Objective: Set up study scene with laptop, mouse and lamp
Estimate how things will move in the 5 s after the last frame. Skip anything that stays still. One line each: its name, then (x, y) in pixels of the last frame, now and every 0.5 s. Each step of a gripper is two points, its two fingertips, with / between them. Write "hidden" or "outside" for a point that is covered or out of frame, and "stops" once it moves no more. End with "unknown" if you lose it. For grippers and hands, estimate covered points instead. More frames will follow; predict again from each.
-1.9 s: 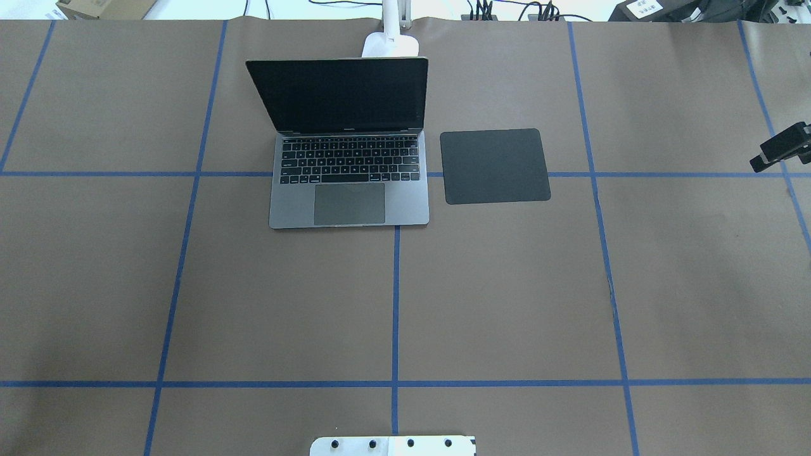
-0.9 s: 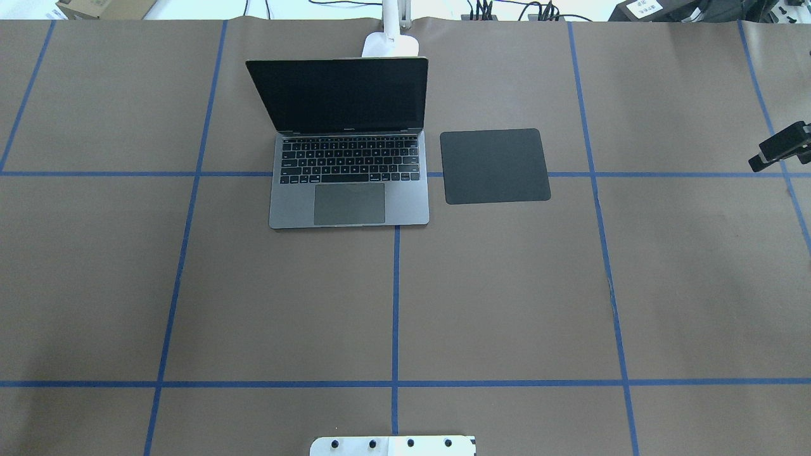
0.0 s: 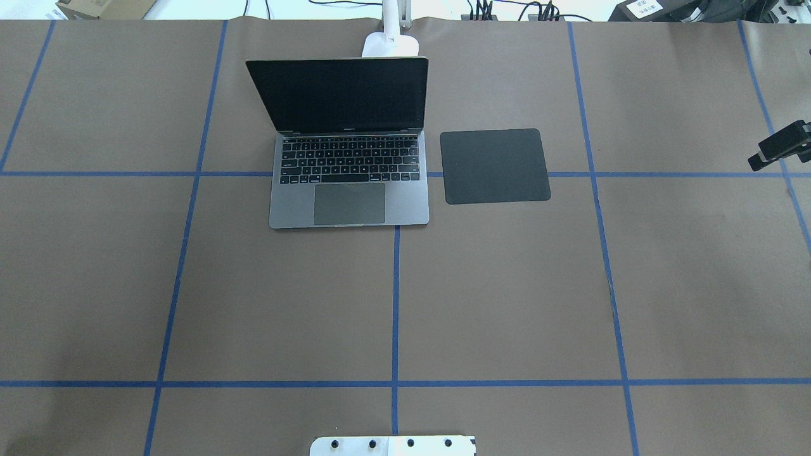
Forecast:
white computer mouse: hidden hidden (83, 429) (161, 375) (300, 304) (402, 248) (454, 209) (480, 182) (479, 166) (471, 161) (469, 160)
robot's left gripper: outside outside (65, 432)/(94, 423) (165, 370)/(194, 360) (277, 312)/(309, 305) (377, 255)/(410, 251) (438, 211)/(471, 208) (462, 185)/(492, 183) (458, 167)/(487, 165) (452, 162)/(481, 161) (450, 162)/(486, 160)
robot's right gripper: (753, 165)/(799, 158) (751, 167)/(797, 160) (748, 168)/(794, 161) (747, 168)/(792, 161) (748, 169)/(795, 162) (744, 167)/(789, 159) (740, 163)/(784, 155) stops

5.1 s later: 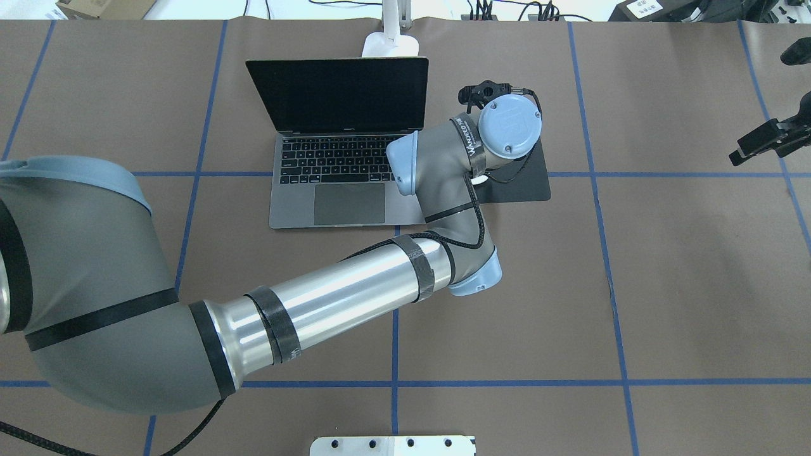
robot's left gripper: (451, 160)/(490, 158) (454, 128)/(502, 126) (367, 110)/(418, 113) (205, 93)/(255, 102) (21, 91)/(70, 105) outside outside outside outside outside outside
robot's right gripper: (735, 160)/(779, 152) (730, 153)/(774, 146) (732, 142)/(778, 134) (743, 138)/(789, 129) (762, 152)/(810, 145) (778, 152)/outside (801, 151)/outside (810, 156)/outside outside stops

